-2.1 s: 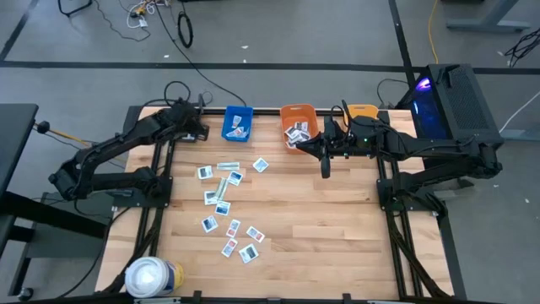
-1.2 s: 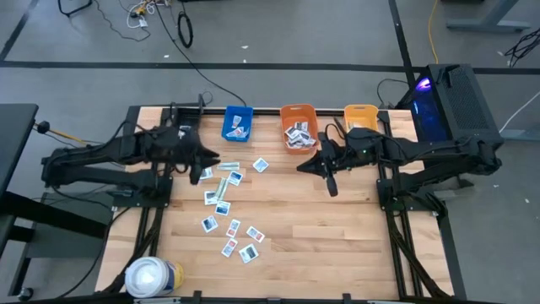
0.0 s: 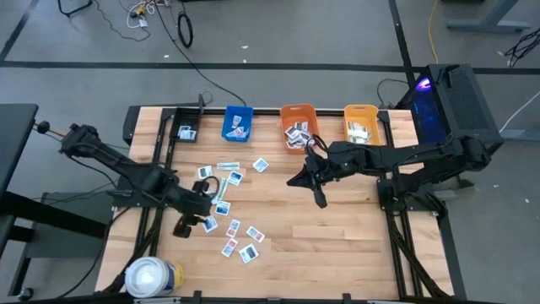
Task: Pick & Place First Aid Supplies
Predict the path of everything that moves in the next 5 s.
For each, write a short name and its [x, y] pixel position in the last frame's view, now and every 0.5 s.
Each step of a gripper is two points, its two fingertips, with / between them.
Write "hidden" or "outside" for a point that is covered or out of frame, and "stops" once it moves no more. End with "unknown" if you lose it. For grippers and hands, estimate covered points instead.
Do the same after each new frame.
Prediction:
robot's left gripper: [210, 216]/[207, 223] [210, 211]/[205, 224] [214, 210]/[210, 222] [214, 211]/[212, 221] [213, 213]/[212, 218] [213, 213]/[212, 218] [213, 213]/[212, 217] [213, 213]/[212, 217] [213, 214]/[212, 217] [211, 216]/[210, 216] [219, 203]/[219, 204]

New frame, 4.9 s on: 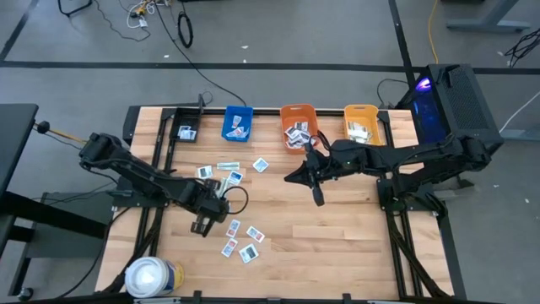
robot's left gripper: [215, 210]/[215, 210] [227, 180]/[227, 180] [217, 138]/[217, 138] [197, 110]/[197, 110] [190, 108]/[190, 108] [186, 113]/[186, 113] [180, 116]/[180, 116] [175, 111]/[178, 112] [172, 110]/[183, 114] [176, 113]/[187, 117] [196, 125]/[205, 131]
robot's right gripper: [285, 180]/[285, 180] [284, 177]/[284, 176] [284, 176]/[284, 176] [283, 176]/[283, 176] [284, 176]/[284, 176] [285, 161]/[285, 161] [287, 156]/[287, 155] stops

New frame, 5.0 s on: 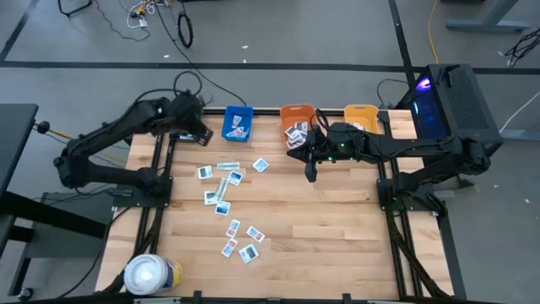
robot's left gripper: [195, 124]/[204, 130] [211, 148]/[216, 157] [229, 179]/[230, 190] [223, 212]/[220, 224] [226, 209]/[224, 221] [220, 188]/[224, 194] [220, 184]/[226, 188] [225, 184]/[230, 189] [225, 183]/[230, 188] [212, 171]/[225, 178] [216, 179]/[231, 186]
robot's right gripper: [287, 154]/[288, 153] [287, 156]/[287, 155] [287, 170]/[287, 170] [288, 180]/[288, 179] [289, 183]/[289, 183] [289, 179]/[289, 179] stops

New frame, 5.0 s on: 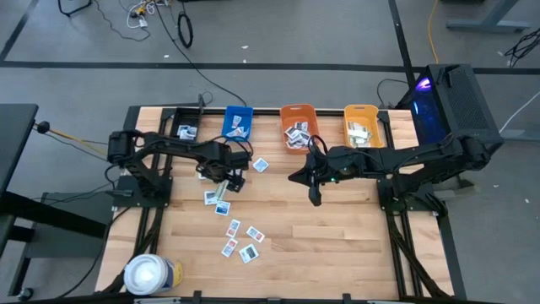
long wrapped bandage: [221, 190] [221, 190] [221, 190] [221, 190] [219, 191] [216, 190] [216, 190] [215, 191] [217, 185] [239, 158] [264, 112]
robot's left gripper: [217, 179]/[231, 186] [218, 183]/[231, 190] [219, 184]/[230, 190] [220, 186]/[227, 190] [218, 187]/[222, 190] [216, 189]/[220, 191] [216, 189]/[219, 191] [216, 190]/[216, 190] [215, 185]/[215, 185] [240, 158]/[240, 158] [262, 114]/[262, 114]
robot's right gripper: [289, 179]/[289, 178] [289, 179]/[289, 178] [289, 179]/[289, 178] [289, 179]/[289, 178] [289, 179]/[289, 178] [289, 179]/[289, 178] [289, 179]/[289, 178] [289, 179]/[289, 178] [289, 179]/[289, 178] [287, 173]/[287, 173] [293, 147]/[293, 146]

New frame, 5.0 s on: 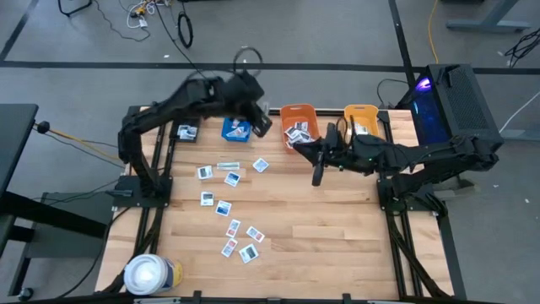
long wrapped bandage: [264, 112] [279, 98] [288, 107] [300, 127] [299, 127] [299, 127] [298, 128] [297, 129] [296, 132] [294, 137] [296, 138]
robot's left gripper: [262, 114]/[262, 114] [278, 94]/[278, 94] [287, 102]/[287, 102] [300, 121]/[300, 121] [299, 122]/[299, 122] [298, 122]/[299, 122] [298, 121]/[299, 122] [296, 119]/[298, 126] [288, 115]/[291, 133] [262, 117]/[267, 136] [251, 121]/[256, 141]
robot's right gripper: [293, 147]/[293, 146] [294, 139]/[296, 135] [294, 134]/[301, 123] [293, 135]/[299, 125] [293, 138]/[298, 130] [294, 136]/[297, 132] [295, 134]/[296, 133] [294, 137]/[294, 137] [292, 142]/[292, 142] [291, 147]/[291, 147] [296, 148]/[296, 148]

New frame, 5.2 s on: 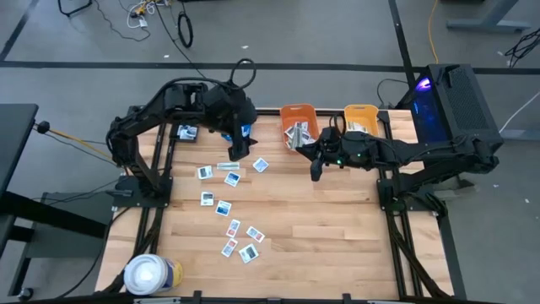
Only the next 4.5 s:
long wrapped bandage: [297, 138] [297, 138] [297, 138] [297, 138] [298, 138] [305, 137] [313, 134] hidden [360, 135] [360, 136]
robot's left gripper: [252, 123]/[256, 142] [262, 131]/[263, 141] [265, 147]/[265, 148] [278, 148]/[278, 149] [267, 159]/[267, 159] [235, 153]/[235, 154] [213, 151]/[213, 151] [209, 147]/[209, 148] stops
robot's right gripper: [296, 148]/[296, 148] [296, 148]/[296, 148] [296, 148]/[296, 148] [296, 147]/[296, 147] [297, 149]/[297, 149] [304, 148]/[305, 148] [321, 140]/[321, 140] [346, 134]/[346, 134] [363, 123]/[363, 123] [364, 131]/[364, 131]

